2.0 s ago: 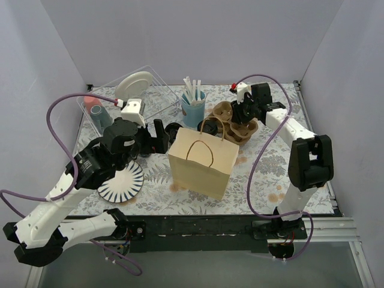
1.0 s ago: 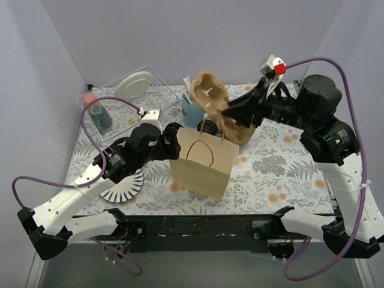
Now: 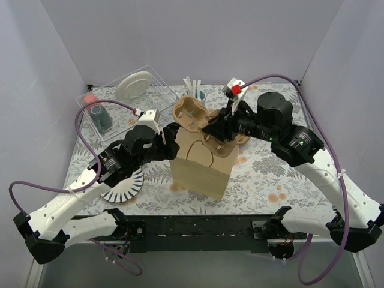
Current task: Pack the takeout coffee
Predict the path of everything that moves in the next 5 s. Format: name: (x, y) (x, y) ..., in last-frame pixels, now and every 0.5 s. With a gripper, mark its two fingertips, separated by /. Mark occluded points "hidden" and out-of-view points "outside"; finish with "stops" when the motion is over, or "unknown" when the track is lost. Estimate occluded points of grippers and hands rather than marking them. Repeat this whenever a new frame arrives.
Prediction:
brown pulp cup carrier: (205, 126) (205, 137) (205, 133) (204, 139) (203, 142) (202, 145) (202, 147) (204, 149) (205, 148) (207, 148) (209, 148)
robot's left gripper: (164, 146)/(178, 146) (164, 145)/(177, 145) (162, 147)/(176, 146) (166, 147)/(170, 147) (168, 148)/(171, 148) (168, 148)/(172, 147) (167, 146)/(174, 145) (157, 138)/(171, 136) (152, 139)/(167, 137) (161, 140)/(174, 140) (169, 144)/(179, 145)
robot's right gripper: (203, 127)/(207, 122) (203, 139)/(207, 134) (204, 134)/(208, 129) (203, 141)/(206, 136) (198, 146)/(201, 142) (199, 145)/(203, 141) (202, 149)/(205, 145) (203, 151)/(206, 146) (204, 149)/(208, 144) (207, 149)/(210, 144) (208, 148)/(211, 143)

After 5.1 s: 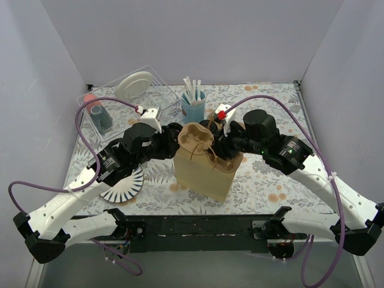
brown paper bag: (207, 166) (207, 166) (206, 166) (207, 167) (210, 167) (212, 167) (211, 167) (206, 167) (194, 169) (191, 170) (186, 166)
brown pulp cup carrier: (210, 148) (209, 149) (208, 151) (209, 156) (211, 160) hidden hidden hidden hidden hidden hidden
robot's left gripper: (170, 144)/(178, 145) (172, 144)/(175, 144) (172, 144)/(174, 144) (171, 144)/(174, 144) (167, 144)/(180, 145) (165, 142)/(182, 143) (168, 141)/(184, 143) (177, 142)/(178, 142) (149, 160)/(168, 159) (151, 159)/(171, 156) (151, 157)/(154, 156)
robot's right gripper: (208, 149)/(212, 143) (209, 152)/(212, 147) (208, 154)/(211, 149) (209, 159)/(212, 154) (210, 164)/(214, 158) (210, 163)/(216, 155) (208, 151)/(213, 144) (213, 135)/(219, 127) (226, 113)/(236, 108) (225, 117)/(236, 115) (229, 118)/(239, 117)

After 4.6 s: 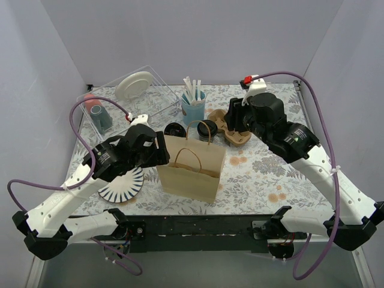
brown paper bag: (191, 170) (183, 164) (177, 160) stops
black lidded coffee cup: (207, 130) (207, 130) (207, 130) (207, 130) (207, 130) (208, 132) (217, 148) (227, 162) (231, 166) stops
robot's left gripper: (151, 158)/(168, 155) (148, 159)/(151, 158) (138, 160)/(151, 159) (126, 162)/(151, 157) (125, 160)/(150, 154) (124, 160)/(150, 153) (122, 158)/(149, 152) (123, 156)/(149, 150) (126, 152)/(152, 147) stops
robot's right gripper: (225, 116)/(236, 114) (226, 124)/(237, 122) (211, 128)/(224, 125) (202, 125)/(217, 120) (199, 129)/(214, 123) (200, 128)/(214, 123) (210, 138)/(224, 133) (221, 158)/(236, 154) (227, 165)/(243, 159) stops

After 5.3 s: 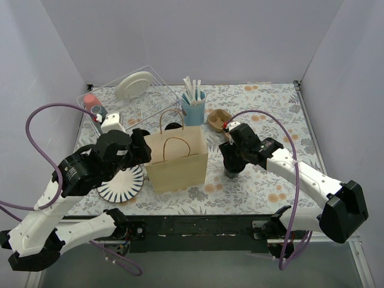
brown paper bag: (177, 160) (177, 159) (182, 158) (193, 157) (198, 160) (200, 163) (199, 163) (196, 162) (197, 161) (201, 157) (203, 159)
brown pulp cup carrier: hidden hidden hidden hidden hidden hidden hidden hidden (200, 166) (202, 161) (203, 157)
black lidded coffee cup: (233, 166) (236, 149) (228, 117) (215, 128) (209, 149) (212, 156) (210, 156) (212, 156) (212, 155) (211, 150) hidden
robot's left gripper: (128, 153)/(150, 148) (138, 154)/(145, 152) (150, 151)/(152, 151) (164, 147)/(166, 147) (160, 151)/(175, 149) (158, 152)/(174, 148) (160, 144)/(176, 142) (167, 128)/(178, 128) (177, 129)/(181, 129) (183, 126)/(184, 127) (182, 142)/(183, 143)
robot's right gripper: (228, 164)/(242, 158) (232, 150)/(248, 143) (231, 116)/(248, 106) (220, 136)/(231, 121) (210, 157)/(218, 140) (214, 165)/(222, 147) (211, 165)/(219, 148) (211, 164)/(219, 148) (212, 164)/(220, 147) (210, 157)/(219, 140) (212, 170)/(219, 153)

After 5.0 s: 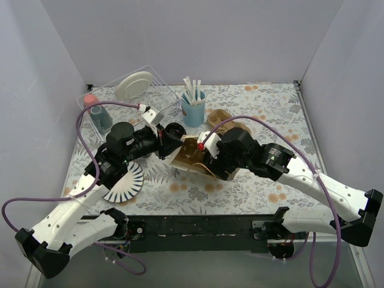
brown paper bag: (203, 158) (202, 167) (202, 167) (202, 167) (203, 169) stops
robot's left gripper: (182, 141)/(183, 142) (164, 148)/(177, 154) (165, 159)/(176, 165) (171, 161)/(172, 162) (167, 165)/(174, 169) (167, 163)/(175, 167) (174, 170)/(175, 171) (174, 175)/(175, 176) (174, 176)/(175, 177) stops
robot's right gripper: (212, 169)/(219, 152) (211, 178)/(217, 161) (212, 178)/(219, 161) (211, 177)/(218, 160) (211, 176)/(216, 159) (214, 180)/(218, 163) (218, 183)/(221, 166) (213, 182)/(215, 165) (209, 174)/(214, 158) (207, 171)/(212, 154) (206, 175)/(210, 158)

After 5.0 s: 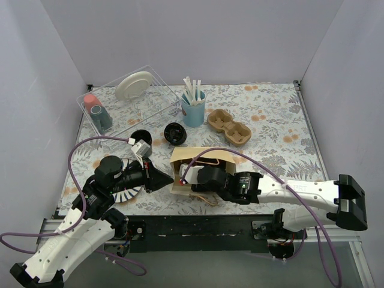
robot's right gripper: (206, 175)/(210, 158) (213, 177)/(216, 161) (217, 178)/(219, 162) (217, 176)/(219, 160) (218, 175)/(222, 159) (217, 176)/(222, 160) (205, 173)/(210, 156) (192, 174)/(195, 156) (192, 177)/(195, 161) (194, 175)/(197, 159) (210, 178)/(210, 162)

